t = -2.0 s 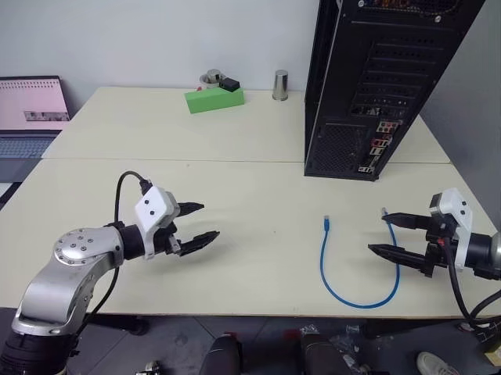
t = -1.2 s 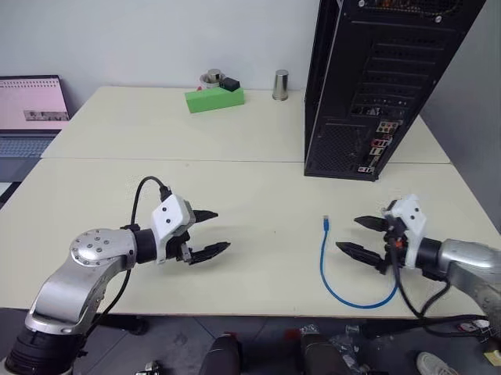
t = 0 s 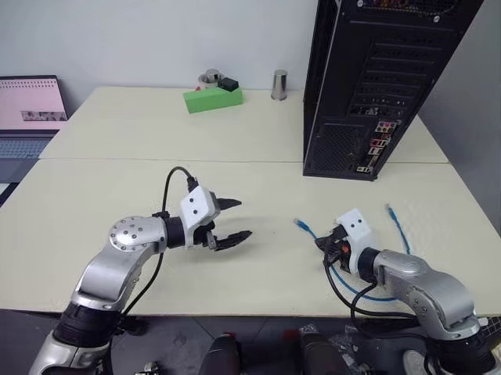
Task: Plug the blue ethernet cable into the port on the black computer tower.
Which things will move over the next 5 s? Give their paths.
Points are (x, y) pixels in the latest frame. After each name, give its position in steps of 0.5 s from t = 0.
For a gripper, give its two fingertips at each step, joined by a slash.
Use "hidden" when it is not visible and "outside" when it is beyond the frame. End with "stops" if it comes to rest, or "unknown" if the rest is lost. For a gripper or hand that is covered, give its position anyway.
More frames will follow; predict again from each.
blue ethernet cable: (361, 260) (346, 255) (344, 256) (344, 256) stops
left gripper: (242, 202)/(252, 232) (265, 215)/(267, 245) (268, 225)/(266, 244) (265, 232)/(265, 240) (268, 233)/(267, 245) (273, 231)/(271, 248) (274, 233)/(272, 248) (272, 234)/(270, 250) (270, 235)/(268, 252) (272, 235)/(271, 249) (274, 236)/(273, 243)
right gripper: (318, 238)/(315, 241) (293, 243)/(291, 246) (288, 247)/(287, 250) (290, 248)/(289, 251) (294, 249)/(292, 252) stops

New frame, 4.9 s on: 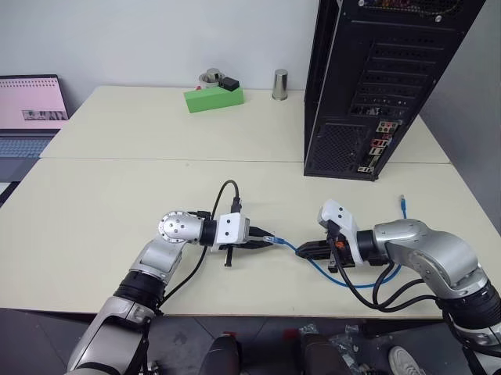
blue ethernet cable: (348, 254) (348, 254) (348, 254) (350, 249) (350, 250) (349, 251) (349, 251) (359, 247) (385, 230) (400, 214) (405, 213)
left gripper: (274, 236)/(273, 243) (275, 236)/(273, 243) (279, 230)/(276, 239) (281, 221)/(276, 231) (281, 222)/(276, 233) (282, 224)/(276, 234) (281, 224)/(277, 235) (273, 212)/(276, 235) (294, 184)/(309, 206) (307, 170)/(326, 186) (307, 166)/(325, 181)
right gripper: (297, 249)/(295, 253) (298, 248)/(297, 255) (299, 232)/(294, 246) (284, 234)/(279, 246) (284, 233)/(279, 242) (283, 232)/(280, 239) (283, 232)/(281, 237) (300, 217)/(297, 221) (346, 180)/(343, 183) (375, 155)/(373, 159) (380, 152)/(377, 154)

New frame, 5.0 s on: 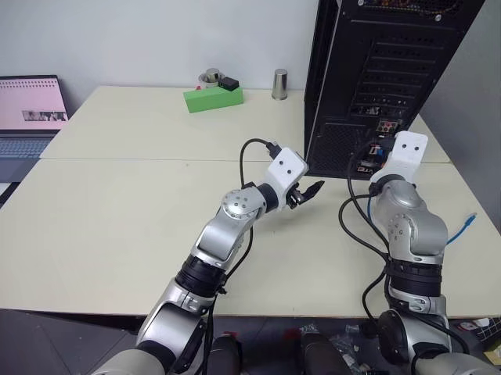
right gripper: (380, 152)/(377, 154) (380, 149)/(377, 152) (377, 149)/(374, 151) (376, 149)/(373, 152) (375, 150)/(372, 153) (374, 150)/(371, 153) (375, 149)/(371, 152) (375, 148)/(372, 151) (377, 147)/(373, 149) (373, 143)/(370, 145) (369, 140)/(366, 142)

